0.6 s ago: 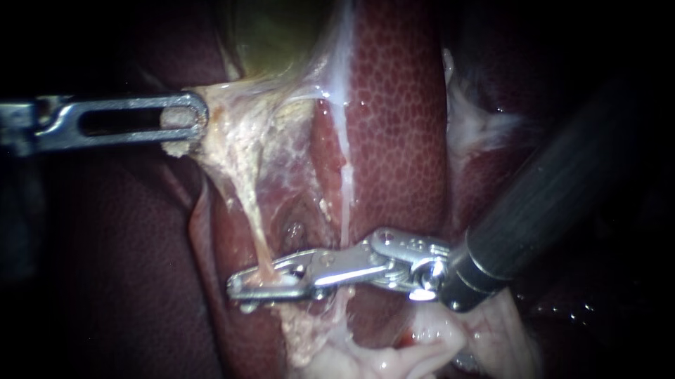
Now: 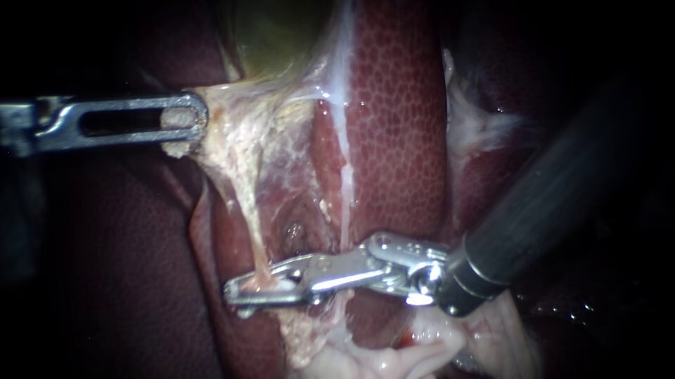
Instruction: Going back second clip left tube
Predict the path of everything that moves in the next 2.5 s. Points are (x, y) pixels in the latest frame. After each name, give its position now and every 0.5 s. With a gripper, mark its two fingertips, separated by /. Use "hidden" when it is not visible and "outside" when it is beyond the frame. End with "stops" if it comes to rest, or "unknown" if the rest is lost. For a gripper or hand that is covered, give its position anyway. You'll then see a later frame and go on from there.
white surgical clip: (265, 291) (266, 277) (264, 280) (270, 281) (285, 282) (301, 283)
pale gallbladder neck and duct: (247, 176) (246, 174) (244, 174) (252, 178) (272, 187) (292, 196)
left gripper: (208, 116)/(202, 123) (207, 115)/(201, 122) (204, 115)/(199, 122) (215, 119)/(210, 126) (247, 128)/(242, 136) (279, 138)/(274, 145)
right gripper: (226, 287)/(233, 307) (235, 260)/(244, 318) (289, 231)/(299, 290) (334, 210)/(344, 271) (364, 200)/(375, 264) (395, 190)/(405, 256)

